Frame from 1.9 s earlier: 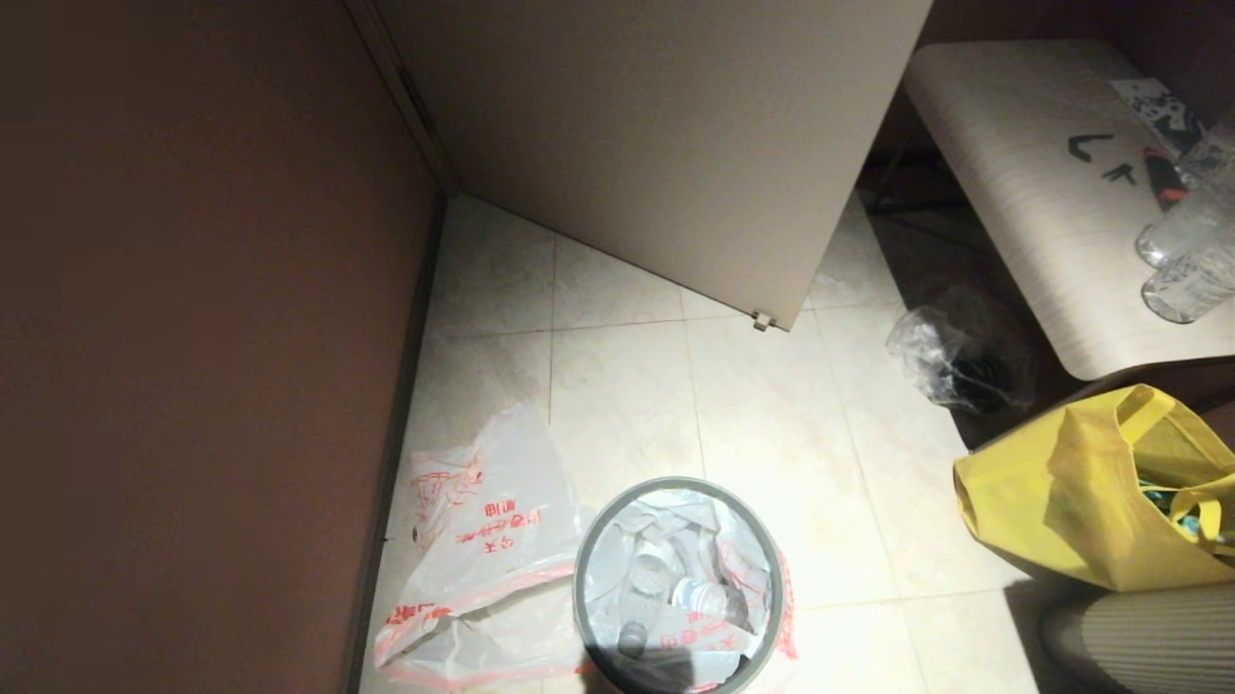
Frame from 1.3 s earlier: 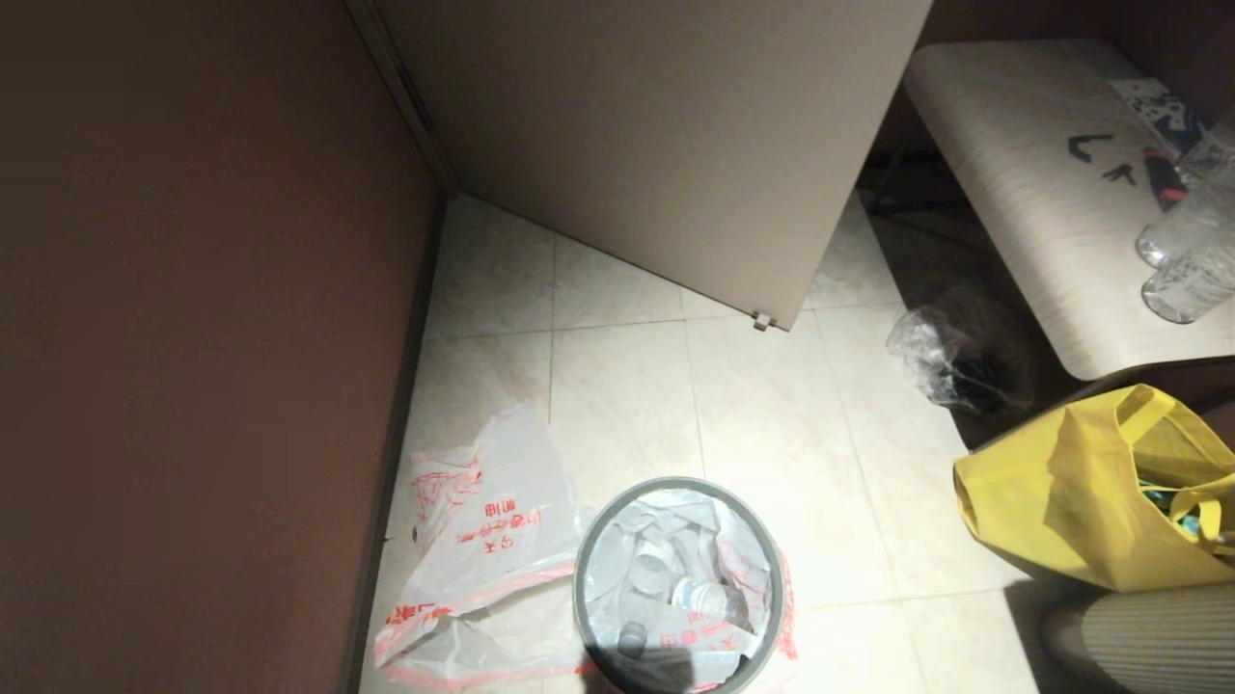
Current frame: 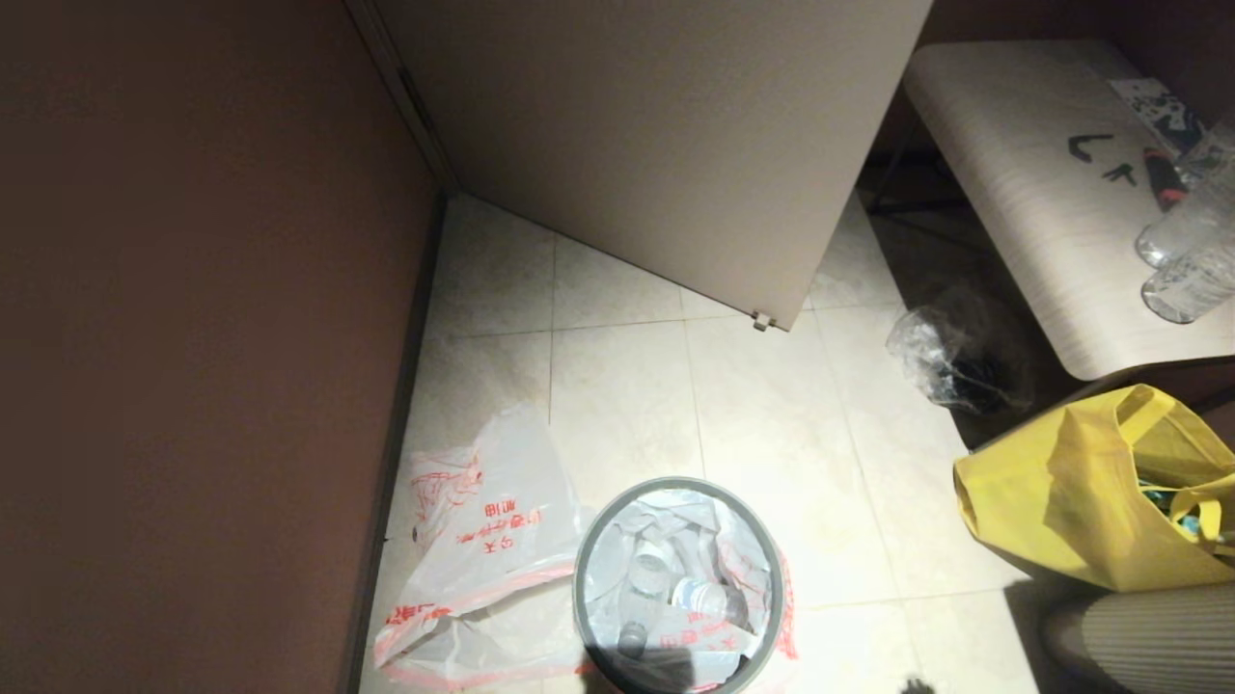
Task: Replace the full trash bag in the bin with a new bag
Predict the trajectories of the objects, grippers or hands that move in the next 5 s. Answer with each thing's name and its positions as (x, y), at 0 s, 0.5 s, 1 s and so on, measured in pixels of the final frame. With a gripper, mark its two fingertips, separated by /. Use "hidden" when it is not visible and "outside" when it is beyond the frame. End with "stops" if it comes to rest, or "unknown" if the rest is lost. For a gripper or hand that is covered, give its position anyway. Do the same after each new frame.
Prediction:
grey bin retaining ring: (679, 588) (679, 588) (679, 588) (679, 588) (679, 588) (679, 588) (679, 588) (681, 587) (678, 586) (701, 578) (715, 575)
round trash bin: (679, 586) (679, 586) (679, 586) (679, 586) (679, 586) (679, 586) (679, 586) (681, 586) (680, 586) (700, 580) (714, 577)
full white trash bag with red print: (685, 586) (685, 586) (685, 586) (685, 586) (685, 586) (685, 586) (685, 586) (688, 586) (687, 586) (707, 580) (721, 577)
robot's right gripper: outside (1136, 521)/(1138, 521) (942, 506)/(944, 506) (850, 508)/(852, 507) (790, 519)/(805, 515) (757, 538)/(809, 522) (756, 543)/(805, 528) (776, 538)/(778, 537) (773, 539)/(775, 538) (793, 531)/(795, 530) (810, 530)/(812, 529)

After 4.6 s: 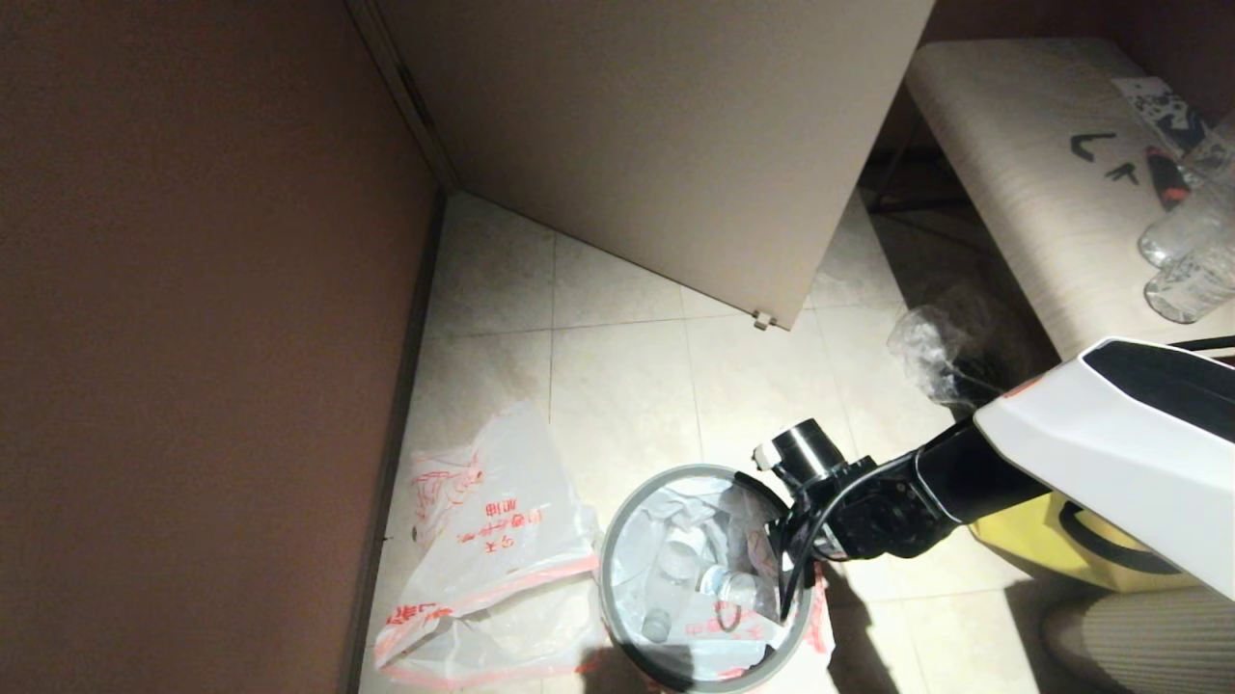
grey bin retaining ring: (706, 576) (717, 575) (719, 574) (720, 573) (722, 573) (730, 571) (741, 572) (812, 499) (881, 445) (910, 440) (897, 481)
robot's right gripper: (800, 530)/(802, 530) (813, 530)/(815, 529) (796, 538)/(839, 524) (800, 533)/(835, 522) (817, 526)/(819, 525) (827, 528)/(830, 527) (841, 533)/(844, 532) (919, 461)/(923, 461) (1003, 426)/(1007, 426) (1034, 424)/(1038, 424) (993, 473)/(996, 473)

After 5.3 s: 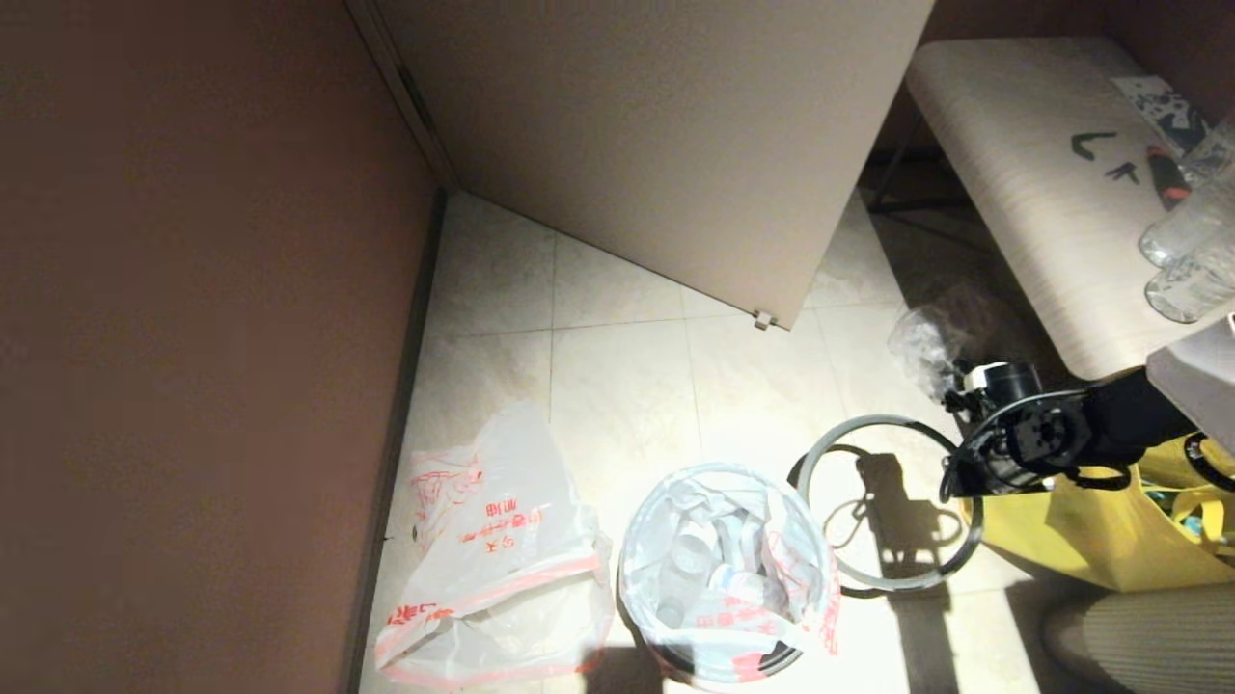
grey bin retaining ring: (890, 503) (878, 533) (868, 559) stops
round trash bin: (722, 574) (722, 574) (722, 574) (722, 574) (722, 574) (722, 574) (722, 574) (722, 574) (721, 574) (711, 563) (687, 540)
full white trash bag with red print: (728, 574) (728, 574) (728, 574) (728, 574) (728, 574) (728, 574) (728, 574) (728, 574) (727, 574) (714, 564) (691, 542)
robot's right gripper: (974, 482)/(977, 482) (960, 518)/(962, 518) (938, 542)/(974, 533) (932, 553)/(969, 546) (953, 544)/(954, 544) (926, 551)/(927, 551) (908, 562)/(910, 562) (872, 616)/(912, 623) (850, 639)/(922, 650) (817, 605)/(894, 611) (798, 532)/(873, 541)

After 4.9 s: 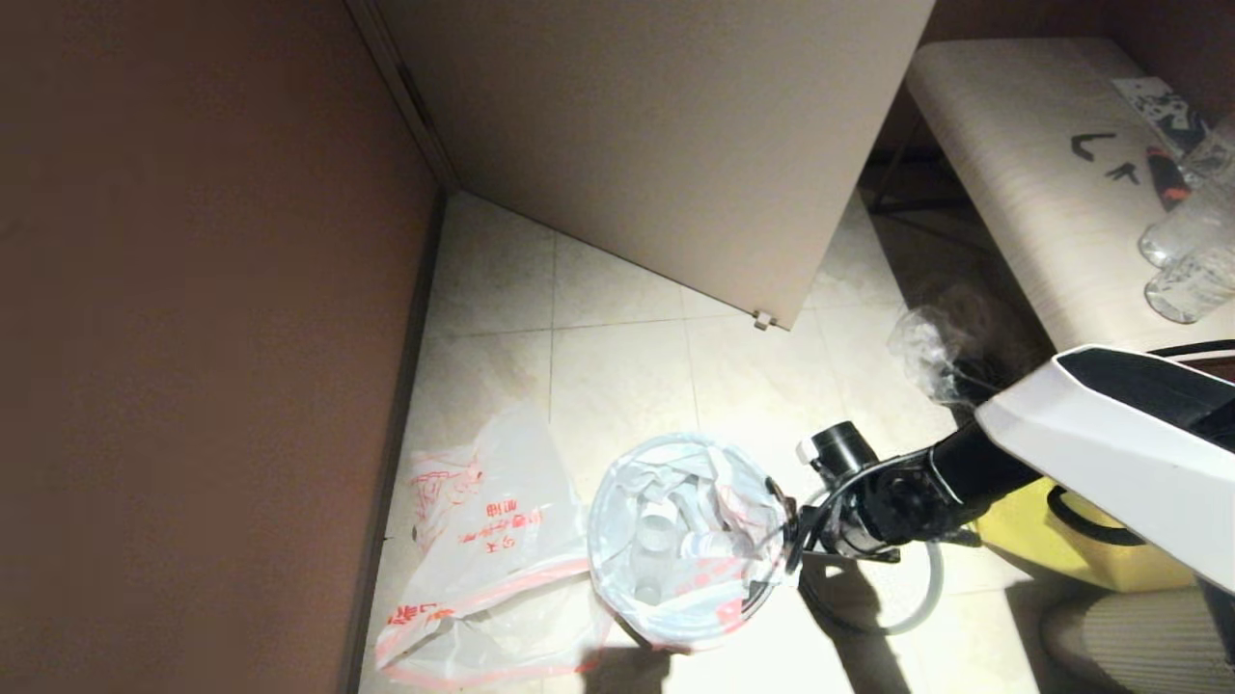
robot's right gripper: (795, 536)/(870, 544) (808, 555)/(886, 565) (796, 562)/(875, 581) (795, 573)/(875, 590) (789, 575)/(867, 590) (783, 571)/(860, 586) (794, 566)/(870, 577) (812, 548)/(889, 559) (805, 561)/(884, 573) (793, 571)/(870, 583) (783, 567)/(858, 579)

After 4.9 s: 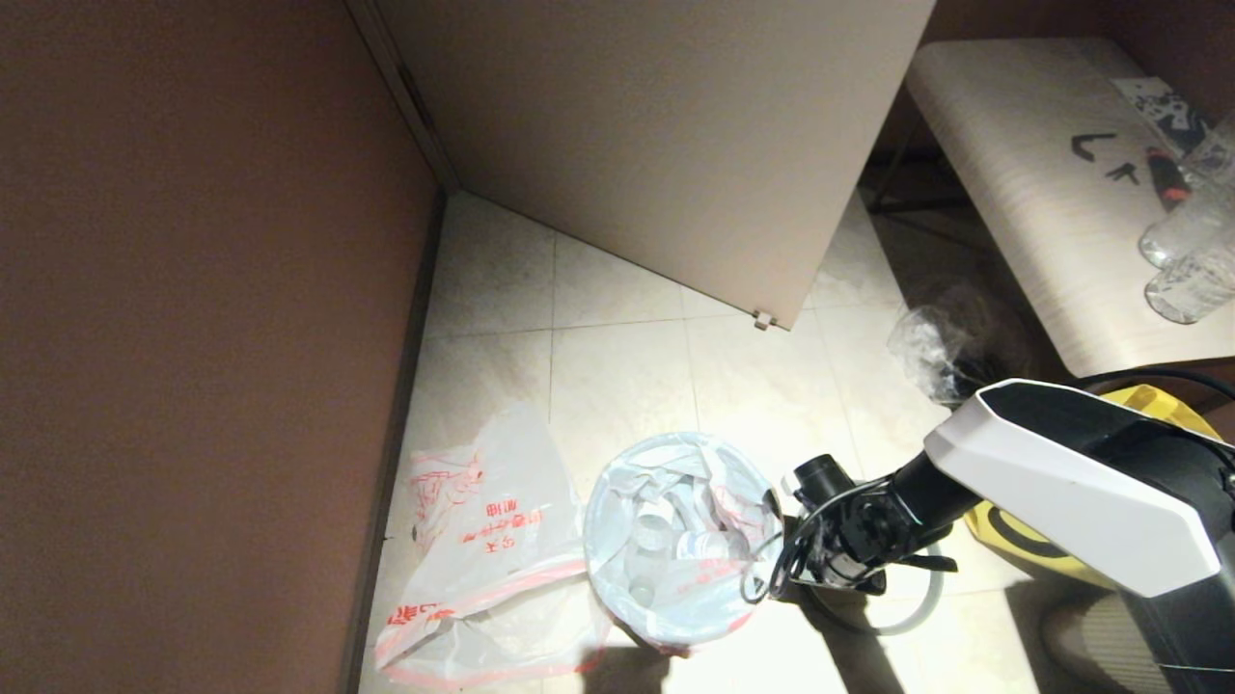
robot's right gripper: (785, 568)/(860, 579) (772, 561)/(845, 574) (759, 552)/(829, 560) (751, 543)/(817, 550) (746, 529)/(810, 540) (750, 511)/(812, 517) (774, 498)/(837, 499) (804, 497)/(849, 496) (828, 502)/(829, 502) (830, 505)/(831, 505) (841, 516)/(842, 516)

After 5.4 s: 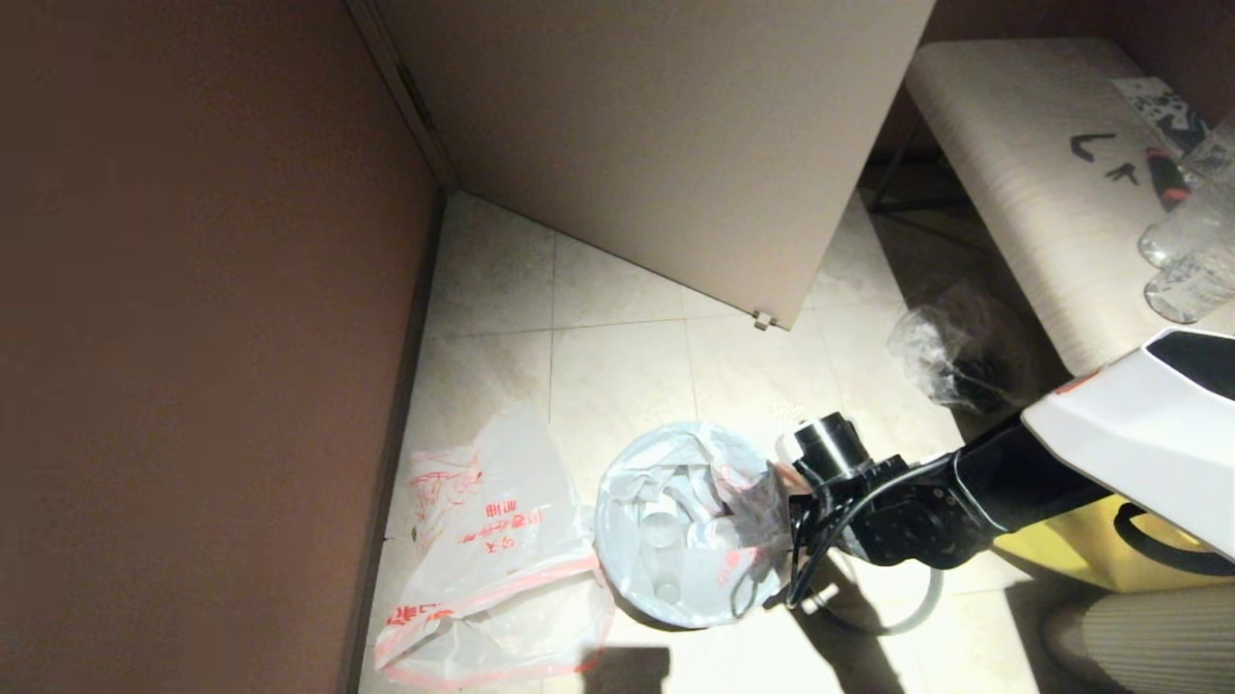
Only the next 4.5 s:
robot's right gripper: (829, 511)/(831, 511) (799, 508)/(801, 508) (753, 509)/(755, 509) (793, 516)/(795, 516) (813, 527)/(850, 543) (804, 505)/(856, 530) (782, 489)/(833, 521) (782, 486)/(835, 518) (770, 485)/(818, 522) (757, 476)/(801, 516)

